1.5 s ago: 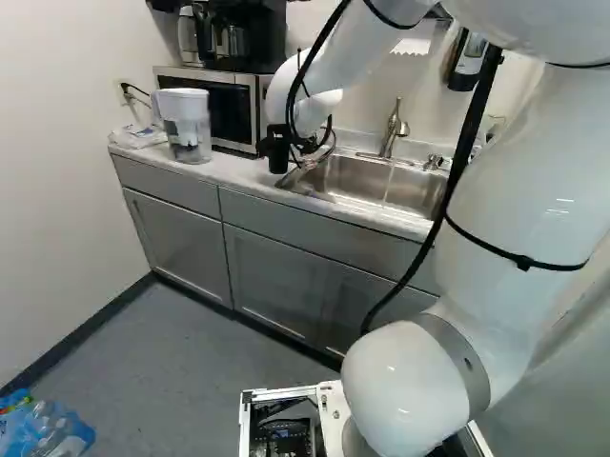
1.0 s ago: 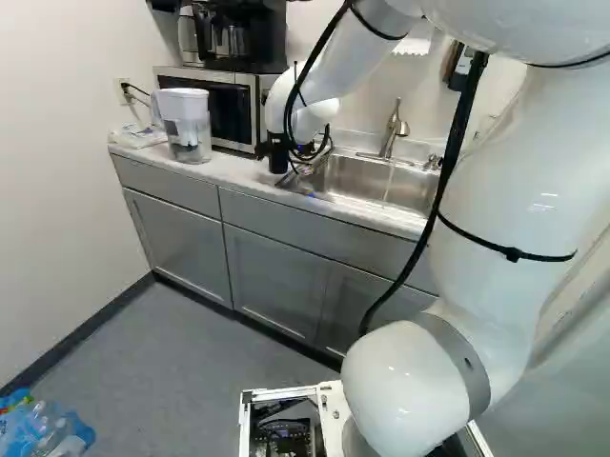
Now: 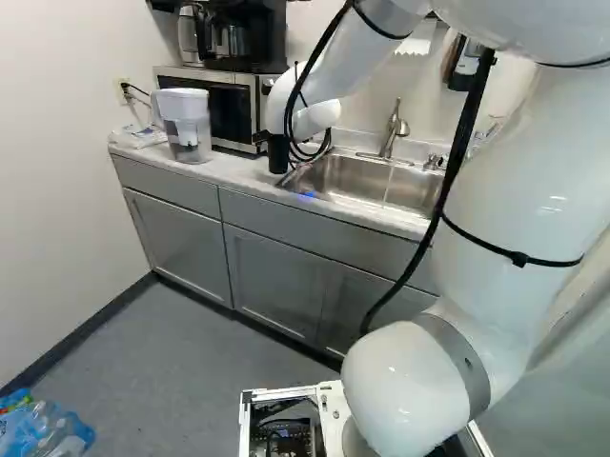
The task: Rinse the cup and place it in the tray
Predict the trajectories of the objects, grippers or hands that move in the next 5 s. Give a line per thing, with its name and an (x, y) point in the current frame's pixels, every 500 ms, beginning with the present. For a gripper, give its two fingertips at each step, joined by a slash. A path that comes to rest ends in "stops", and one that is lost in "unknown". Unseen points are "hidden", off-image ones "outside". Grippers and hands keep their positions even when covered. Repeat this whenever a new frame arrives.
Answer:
black cup: (278, 155) (278, 155) (278, 155) (278, 155) (278, 155) (278, 155) (276, 154) (278, 150) (283, 144) (291, 139) (297, 131)
black robot gripper: (255, 137)/(296, 141) (255, 140)/(296, 144) (255, 143)/(296, 148) (254, 147)/(296, 151) (255, 147)/(296, 152) (260, 146)/(292, 150) (266, 145)/(288, 148) (268, 140)/(289, 144) (272, 134)/(294, 138) (279, 129)/(301, 132) (286, 121)/(308, 125)

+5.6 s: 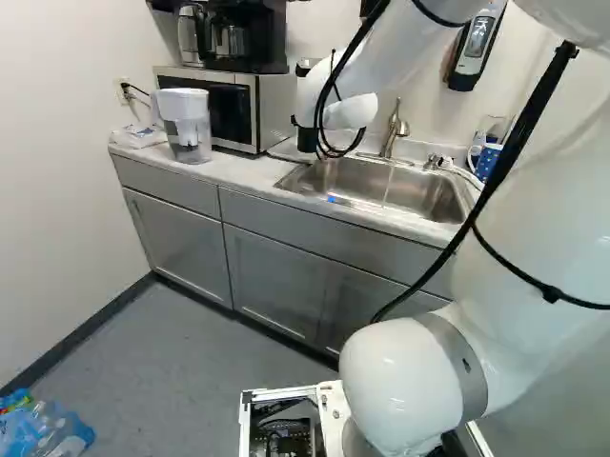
black cup: (307, 133) (319, 134) (331, 135) (342, 140) (353, 149) (363, 157) (371, 165) (380, 173) (385, 180) stops
black robot gripper: (295, 123)/(317, 127) (308, 124)/(330, 128) (319, 124)/(342, 128) (331, 130)/(354, 134) (342, 138)/(365, 142) (353, 147)/(376, 150) (362, 154)/(384, 158) (370, 162)/(392, 166) (375, 169)/(397, 173) stops

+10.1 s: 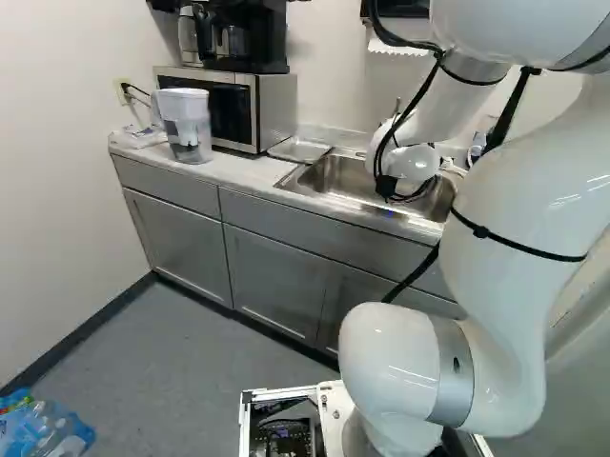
black cup: (387, 179) (387, 179) (387, 179) (385, 179) (378, 178) (366, 174) (355, 169) (349, 160) (347, 155) (341, 146) (336, 139)
black robot gripper: (377, 169)/(399, 172) (377, 169)/(399, 172) (377, 169)/(399, 172) (376, 169)/(398, 172) (369, 167)/(391, 171) (356, 163)/(379, 167) (345, 158)/(368, 162) (339, 150)/(362, 153) (336, 145)/(359, 149) (331, 135)/(354, 139) (326, 129)/(349, 132)

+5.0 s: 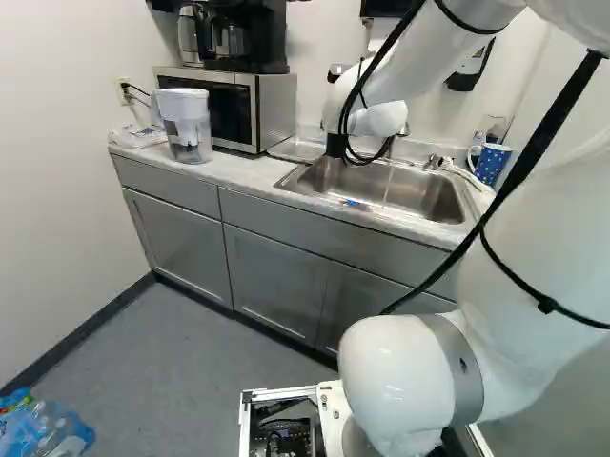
black cup: (336, 139) (336, 138) (335, 138) (334, 136) (333, 134) (333, 132) (333, 130) (333, 127) (333, 124) stops
black robot gripper: (326, 129)/(349, 132) (326, 127)/(349, 131) (328, 126)/(349, 134) (330, 123)/(348, 136) (333, 121)/(347, 138) (336, 119)/(345, 139) (339, 118)/(343, 140) (343, 118)/(338, 140) (346, 119)/(334, 138) stops

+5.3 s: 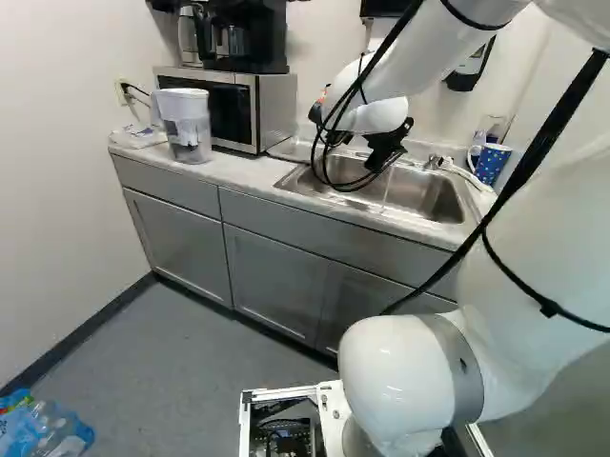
black cup: (335, 121) (334, 123) (333, 126) (333, 129) (333, 132) (333, 134) (333, 136) stops
black robot gripper: (349, 120)/(331, 135) (347, 119)/(333, 138) (345, 118)/(337, 140) (340, 118)/(341, 140) (336, 119)/(344, 139) (334, 120)/(347, 138) (331, 122)/(348, 137) (328, 124)/(349, 135) stops

